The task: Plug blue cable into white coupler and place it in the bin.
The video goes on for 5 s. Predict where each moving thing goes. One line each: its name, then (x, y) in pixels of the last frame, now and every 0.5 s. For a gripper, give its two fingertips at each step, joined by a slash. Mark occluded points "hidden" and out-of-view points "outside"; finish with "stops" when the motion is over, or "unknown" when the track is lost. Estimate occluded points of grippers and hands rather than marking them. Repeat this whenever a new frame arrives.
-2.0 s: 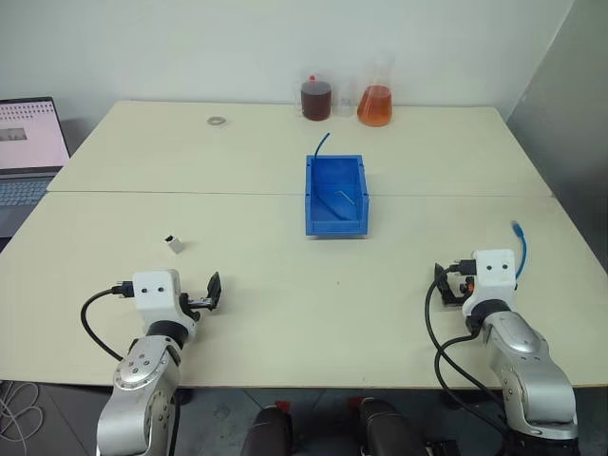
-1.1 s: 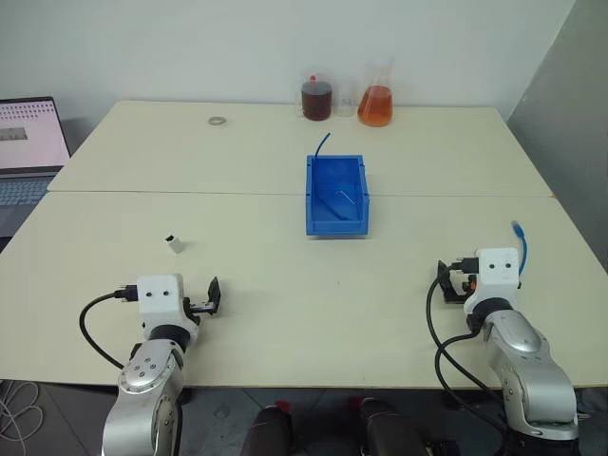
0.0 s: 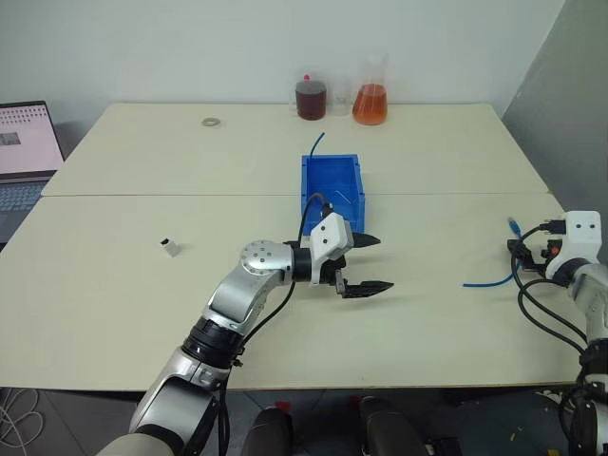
blue cable with plug: (514, 267) (515, 267) (505, 270) (431, 278) (337, 291) (336, 292) (335, 294) (345, 282) (355, 270) (395, 219) (441, 200)
left gripper: (381, 241)/(394, 284) (374, 242)/(388, 282) (344, 242)/(361, 282) (266, 273)/(293, 306) (215, 321)/(254, 337) (228, 295)/(256, 320) (244, 272)/(261, 304) (269, 269)/(280, 293) (289, 265)/(296, 280) (320, 233)/(323, 238) (344, 230)/(347, 238)
right gripper: (508, 243)/(544, 234) (503, 241)/(518, 236) (485, 245)/(488, 240) (389, 256)/(391, 251) (305, 279)/(307, 270) (334, 289)/(338, 265) (362, 300)/(368, 262) (363, 291)/(371, 254) (360, 277)/(373, 243) (356, 255)/(371, 227) (352, 239)/(364, 221)

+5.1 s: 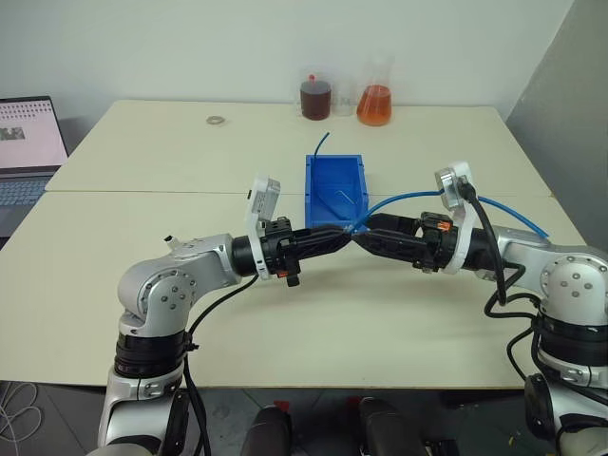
blue cable with plug: (447, 198) (452, 202) (451, 201) (444, 198) (440, 194) (443, 191) (440, 187) (436, 182) stops
left gripper: (348, 230)/(351, 237) (351, 235)/(353, 241) (354, 237)/(358, 243) (353, 234)/(358, 240) (347, 234)/(354, 243) (334, 238)/(345, 257) (265, 245)/(291, 257) (194, 251)/(235, 251) (149, 255)/(197, 242) (153, 255)/(188, 238) (168, 247)/(185, 238)
right gripper: (351, 237)/(363, 220) (351, 233)/(353, 220) (354, 225)/(356, 220) (350, 227)/(352, 223) (348, 227)/(350, 222) (351, 221)/(353, 217) (350, 219)/(352, 214) (347, 215)/(349, 210) stops

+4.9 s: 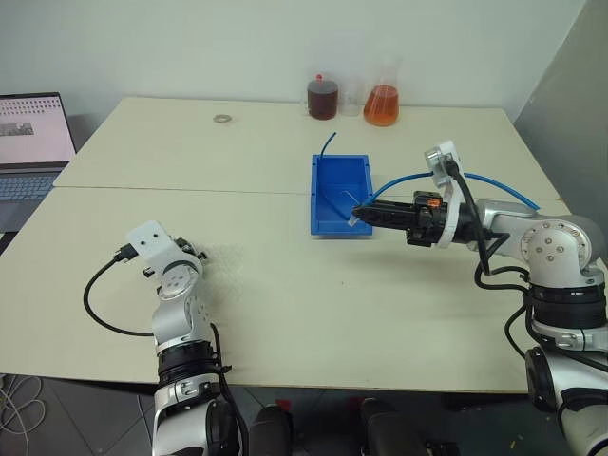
blue cable with plug: (439, 180) (436, 181) (424, 189) (406, 231) (381, 238) (369, 243) (369, 247) (369, 247) (363, 248) stops
white coupler: hidden hidden (304, 289) (312, 299) stops
left gripper: (163, 250)/(180, 240) (186, 235)/(205, 231) (304, 286)/(314, 298) (313, 295)/(321, 311) stops
right gripper: (351, 213)/(353, 208) (349, 214)/(351, 209) (337, 226)/(339, 221) (332, 280)/(333, 273) (312, 285)/(314, 278) (305, 289)/(307, 281) (307, 292)/(309, 284) (307, 292)/(309, 284) (302, 294)/(304, 287) stops

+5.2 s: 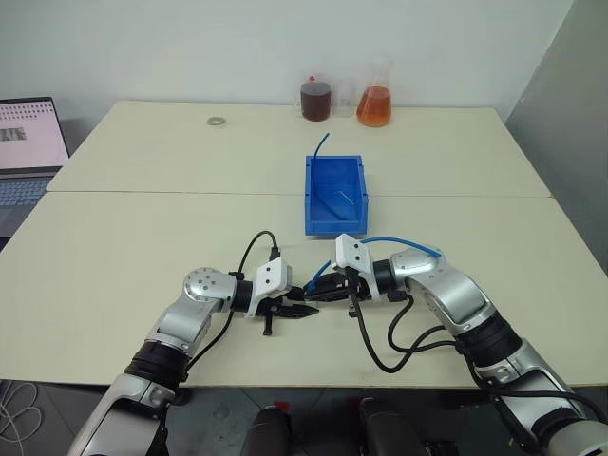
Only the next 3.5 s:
blue cable with plug: (362, 246) (364, 246) (360, 251) (358, 253) (364, 250) (398, 210) (403, 147) (362, 147)
white coupler: (312, 299) (312, 299) (312, 299) (312, 299) (314, 304) (330, 268) (335, 197) (320, 200)
left gripper: (313, 295)/(320, 311) (313, 295)/(320, 311) (313, 295)/(320, 311) (312, 296)/(319, 311) (307, 288)/(312, 316) (288, 272)/(302, 312) (260, 228)/(292, 256) (264, 211)/(300, 235)
right gripper: (302, 295)/(304, 288) (306, 296)/(308, 288) (305, 299)/(306, 290) (304, 300)/(305, 291) (309, 298)/(311, 290) (328, 259)/(330, 252) (336, 187)/(337, 182) (328, 173)/(334, 167)

